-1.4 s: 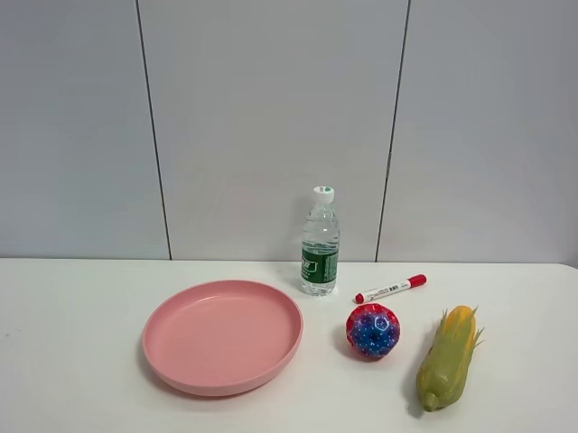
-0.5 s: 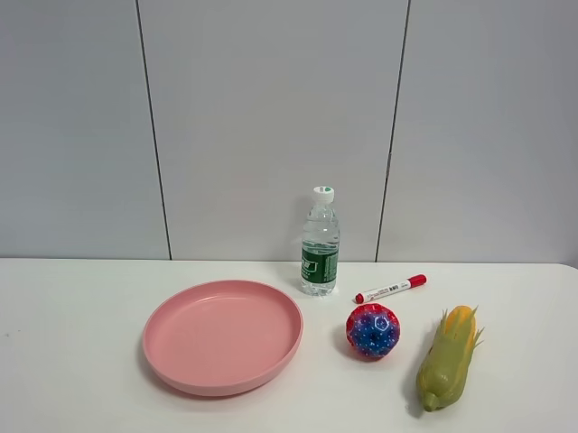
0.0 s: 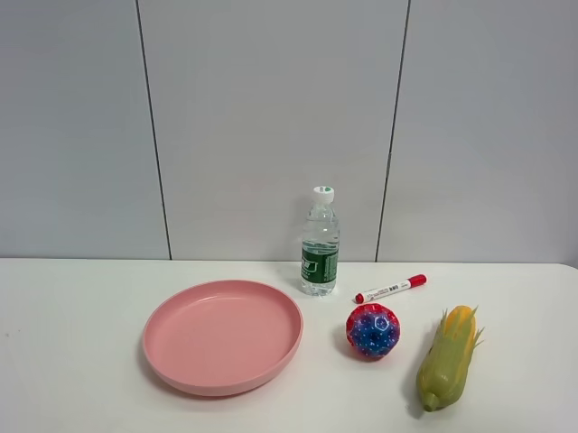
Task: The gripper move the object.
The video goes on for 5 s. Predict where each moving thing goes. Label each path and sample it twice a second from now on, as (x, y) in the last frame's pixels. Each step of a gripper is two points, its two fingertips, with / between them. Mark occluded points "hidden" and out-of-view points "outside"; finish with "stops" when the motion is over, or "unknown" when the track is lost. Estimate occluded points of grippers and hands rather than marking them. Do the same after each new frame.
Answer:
red and blue speckled ball: (373, 331) (373, 331) (373, 331) (373, 331) (373, 331) (373, 331) (373, 331) (374, 332) (377, 254) (259, 249) (141, 243)
black robot gripper: outside outside (391, 223)/(450, 216) (387, 263)/(442, 249) (358, 316)/(415, 292) (347, 339)/(402, 310) (348, 359)/(398, 328) (353, 355)/(395, 330) (347, 275)/(400, 253) (228, 276)/(284, 247) (109, 276)/(167, 242)

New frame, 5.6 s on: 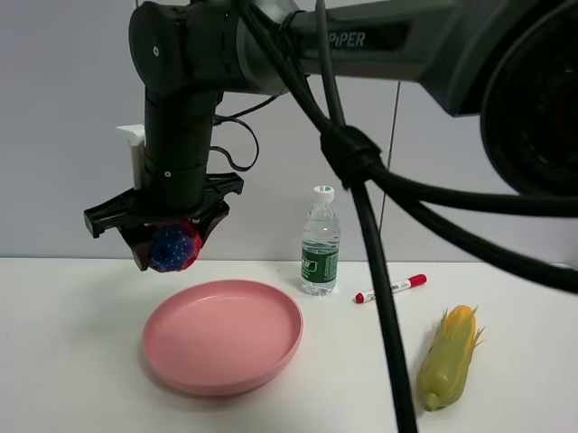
red and blue speckled ball: (174, 246) (203, 226) (232, 231) (232, 240) (240, 244) (241, 252) (247, 261) (260, 268) (256, 266) (225, 261) (215, 257)
black robot gripper: (144, 270)/(198, 247) (179, 246)/(221, 226) (214, 253)/(247, 229) (218, 267)/(246, 238) (229, 272)/(255, 242) (229, 279)/(255, 249) (224, 282)/(257, 246) (220, 261)/(258, 224) (222, 189)/(271, 158) (253, 105)/(317, 84) (360, 108)/(425, 90)

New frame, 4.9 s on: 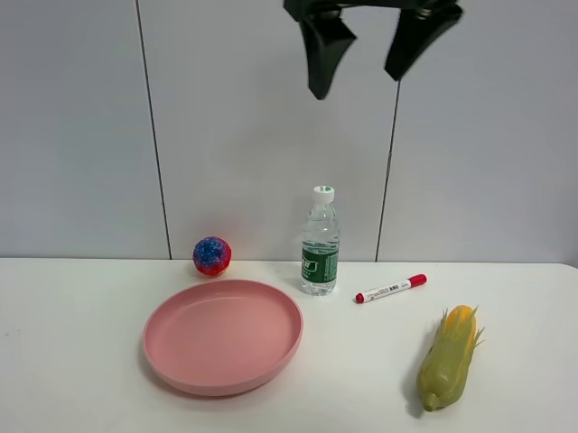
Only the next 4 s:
red and blue speckled ball: (212, 256) (230, 263) stops
black robot gripper: (320, 98)/(395, 79) (559, 157)/(576, 144) outside outside outside outside outside outside outside

